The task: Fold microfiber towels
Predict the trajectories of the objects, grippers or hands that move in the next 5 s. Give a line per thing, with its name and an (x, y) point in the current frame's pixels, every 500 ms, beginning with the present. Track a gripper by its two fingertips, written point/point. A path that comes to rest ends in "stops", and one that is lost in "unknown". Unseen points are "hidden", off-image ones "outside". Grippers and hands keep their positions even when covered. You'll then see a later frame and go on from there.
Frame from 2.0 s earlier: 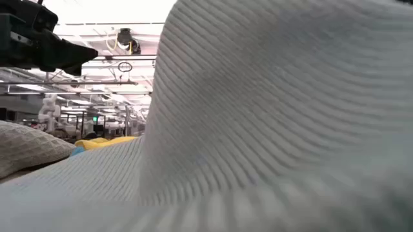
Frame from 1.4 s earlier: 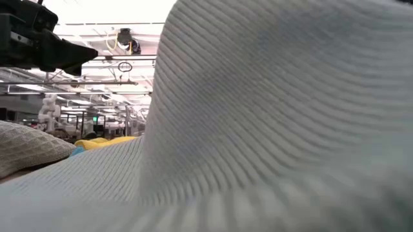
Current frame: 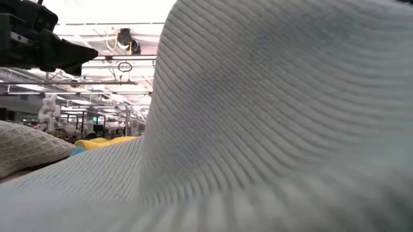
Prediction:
robot's left gripper: (98, 55)/(96, 54) (98, 55)/(96, 54) (98, 55)/(96, 54) (98, 55)/(96, 54) (98, 55)/(96, 54) (98, 55)/(96, 54) (98, 55)/(96, 54) (99, 53)/(97, 52) (96, 36)/(94, 34) outside outside
robot's right gripper: (320, 64)/(320, 64) (320, 64)/(320, 64) (320, 64)/(320, 64) (320, 64)/(320, 64) (320, 60)/(320, 60) (318, 46)/(318, 46) (305, 13)/(305, 13) outside (284, 6)/(284, 6) (283, 12)/(283, 12) (284, 38)/(284, 38)

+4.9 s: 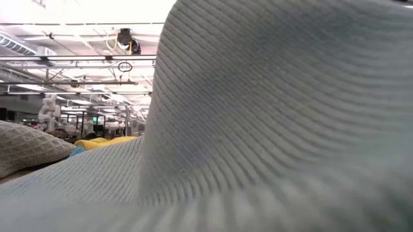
robot's left gripper: outside (128, 11)/(126, 9) (148, 31)/(146, 29) (156, 40)/(155, 39) (154, 42)/(154, 41) (155, 43)/(155, 42) (156, 43)/(155, 42) (156, 43)/(155, 42) (158, 37)/(158, 36) stops
robot's right gripper: (284, 29)/(284, 29) (284, 73)/(284, 73) (267, 89)/(271, 92) (249, 113)/(256, 116) (258, 129)/(261, 129) (266, 143)/(267, 143) (276, 129)/(276, 129) (274, 105)/(274, 105) (282, 121)/(283, 120) (299, 146)/(299, 146) (283, 120)/(283, 120)

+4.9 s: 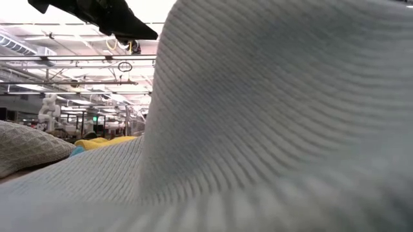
robot's left gripper: (158, 38)/(157, 37) (166, 29)/(166, 27) outside outside outside outside outside outside outside outside outside
robot's right gripper: (291, 134)/(291, 134) (266, 47)/(266, 47) outside outside outside outside (294, 39)/(286, 52) (327, 54)/(314, 67) (310, 49)/(306, 54) (266, 10)/(264, 16) (292, 61)/(279, 84)

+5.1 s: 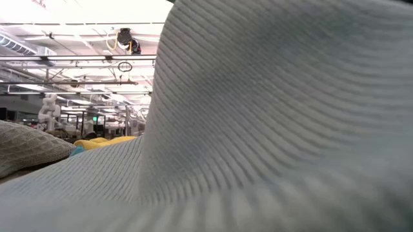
green microfiber towel: (188, 8) (181, 13) (169, 27) (161, 39) (166, 36) (166, 40) (169, 37) (171, 39) hidden hidden hidden
robot's left gripper: outside outside outside outside outside outside outside outside outside outside outside/(355, 7)
robot's right gripper: (299, 71)/(283, 94) (276, 44)/(274, 46) (269, 11)/(269, 11) (282, 46)/(280, 49) (248, 73)/(243, 90) (216, 77)/(215, 77) (255, 49)/(255, 49) (271, 22)/(271, 22) outside outside outside

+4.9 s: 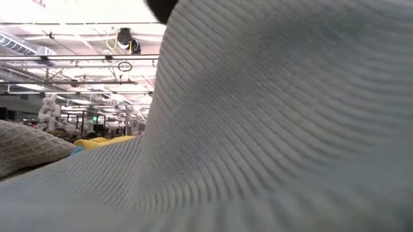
green microfiber towel: hidden hidden hidden hidden hidden hidden hidden hidden (210, 29) (205, 31) (199, 32)
robot's left gripper: outside (347, 15)/(332, 59) (370, 6)/(353, 45) (371, 28)/(366, 39) outside outside (237, 0)/(237, 1) (215, 13)/(215, 13) outside outside outside
robot's right gripper: outside outside outside outside outside outside/(296, 2) outside/(308, 6) outside/(307, 10) outside/(306, 17) (292, 39)/(288, 53) (278, 31)/(272, 53)

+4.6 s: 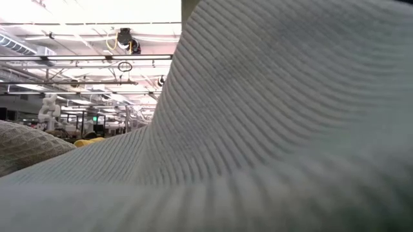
green microfiber towel: (203, 31) (198, 33) (192, 34) (186, 36) (179, 40) (179, 40) (181, 39) (180, 40) (177, 41) (174, 42) (170, 42)
robot's right gripper: (289, 47)/(286, 59) (277, 24)/(268, 50) (249, 6)/(242, 39) (277, 11)/(254, 52) (316, 19)/(280, 64) (338, 30)/(301, 79) (370, 83)/(331, 118) (404, 83)/(346, 120) (327, 41)/(302, 74) (295, 22)/(283, 55) (291, 41)/(280, 77)

